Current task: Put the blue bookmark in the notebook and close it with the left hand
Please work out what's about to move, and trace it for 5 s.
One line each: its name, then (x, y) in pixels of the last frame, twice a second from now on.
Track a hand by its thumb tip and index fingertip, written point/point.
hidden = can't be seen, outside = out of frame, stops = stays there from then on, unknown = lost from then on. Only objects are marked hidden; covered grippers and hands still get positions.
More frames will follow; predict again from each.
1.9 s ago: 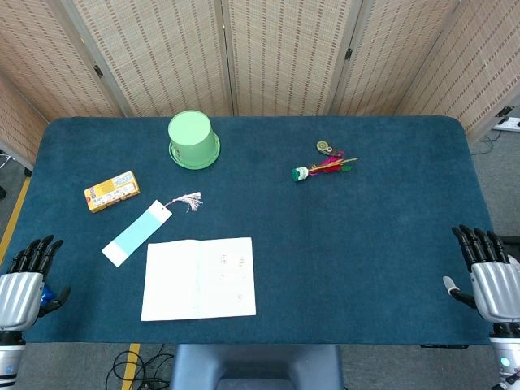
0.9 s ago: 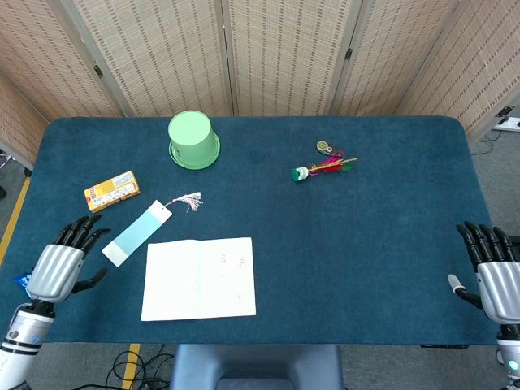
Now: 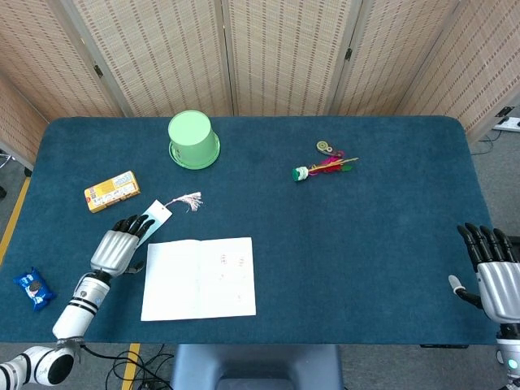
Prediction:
left robot hand: (144, 263)/(154, 221) (137, 259)/(146, 219) (133, 256)/(139, 215) (119, 248)/(123, 206) (111, 244)/(109, 211) (115, 254)/(117, 219) (117, 255)/(119, 224) (121, 257)/(123, 227) (124, 256)/(128, 225) (129, 253)/(134, 218) (124, 247)/(128, 208)
right robot hand: (451, 277)/(458, 227) (451, 276)/(457, 226) (453, 277)/(461, 226) (456, 278)/(464, 227) (456, 278)/(465, 228) (456, 279)/(464, 228) (457, 279)/(466, 229) (459, 280)/(468, 229) (461, 281)/(471, 230) stops

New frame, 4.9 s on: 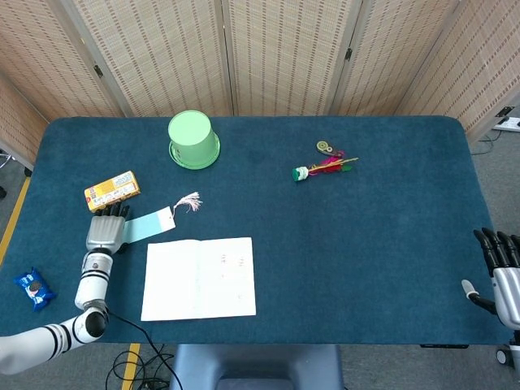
blue bookmark with tassel: (141, 228) (141, 228) (141, 228) (141, 228) (142, 227) (144, 227) (145, 226) (156, 229) (188, 246) (217, 287) (229, 318)
left robot hand: (124, 246)/(128, 207) (123, 249)/(128, 214) (124, 249)/(128, 216) (127, 249)/(129, 218) (130, 248)/(132, 217) (130, 246)/(133, 216) (127, 247)/(133, 214) (140, 246)/(146, 216) (169, 255)/(181, 228) (193, 285)/(214, 262) (207, 307)/(233, 292)
right robot hand: (464, 282)/(474, 231) (465, 282)/(475, 231) (465, 281)/(476, 230) (466, 281)/(476, 230) (467, 282)/(478, 231) (468, 281)/(478, 230) (468, 280)/(478, 228) (469, 274)/(479, 222) (469, 272)/(478, 220) (467, 274)/(475, 221) (466, 275)/(474, 223)

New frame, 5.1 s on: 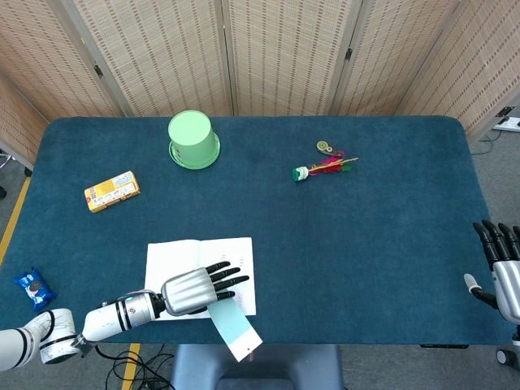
blue bookmark with tassel: (230, 320) (227, 308) (227, 291) (227, 282) (227, 276) (227, 276) (227, 276) (227, 276) (227, 276) (225, 278) (217, 277)
left robot hand: (209, 307)/(234, 294) (208, 297)/(233, 285) (211, 280)/(235, 271) (213, 271)/(236, 260) (211, 272)/(236, 258) (227, 292)/(247, 275) (238, 297)/(253, 279) (241, 297)/(253, 279) (242, 299)/(254, 281) (240, 303)/(251, 286) (230, 308)/(242, 291)

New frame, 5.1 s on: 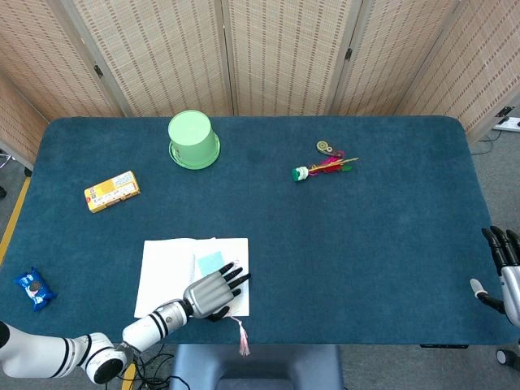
blue bookmark with tassel: (215, 277) (207, 276) (206, 275) (207, 275) (207, 275) (210, 273) (210, 272) (210, 271) (210, 271) (210, 271) (206, 272)
left robot hand: (228, 309)/(240, 292) (219, 309)/(230, 292) (210, 309)/(221, 292) (215, 327)/(227, 312) (211, 333)/(223, 319) (199, 331)/(212, 315) (202, 332)/(215, 314) (217, 304)/(228, 283) (225, 273)/(234, 254) (223, 265)/(231, 246) (214, 262)/(221, 243)

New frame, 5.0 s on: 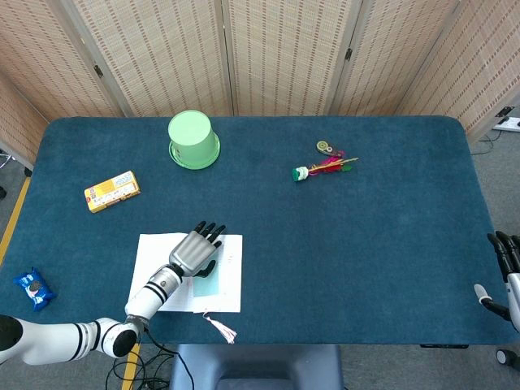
blue bookmark with tassel: (206, 272) (200, 273) (200, 273) (200, 273) (200, 273) (200, 273) (200, 273) (200, 273) (205, 271) (213, 265) (220, 262)
white and yellow notebook: (187, 273) (187, 273) (187, 273) (187, 273) (187, 273) (187, 273) (187, 273) (187, 273) (191, 271) (206, 262) (227, 260)
left robot hand: (214, 262)/(221, 243) (208, 262)/(214, 243) (207, 258)/(214, 238) (176, 257)/(193, 233) (153, 288)/(178, 251) (136, 301)/(161, 265) (121, 306)/(145, 269) (133, 311)/(159, 275) (144, 307)/(171, 269) (168, 293)/(195, 251) (201, 282)/(229, 243)
right robot hand: (477, 286)/(488, 235) (477, 287)/(489, 235) (479, 287)/(492, 236) (475, 283)/(486, 232) (469, 281)/(476, 228) (462, 280)/(468, 227) (459, 280)/(464, 227) (460, 280)/(465, 227) (463, 280)/(470, 228) (468, 281)/(477, 229) (474, 281)/(484, 229)

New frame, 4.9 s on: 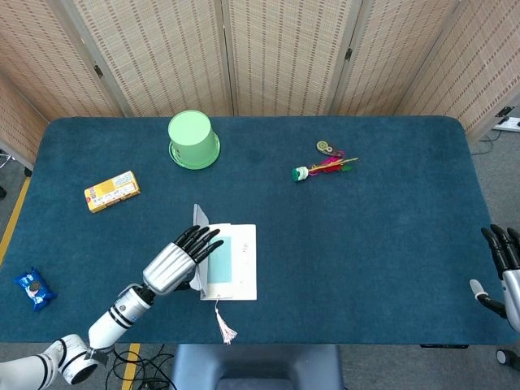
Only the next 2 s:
left robot hand: (195, 283)/(223, 242) (226, 281)/(253, 247) (184, 262)/(197, 216) (115, 266)/(109, 216) (96, 280)/(83, 231)
right robot hand: (473, 281)/(483, 229) (479, 283)/(492, 231) (475, 285)/(483, 233) (458, 286)/(460, 236) (446, 288)/(445, 237)

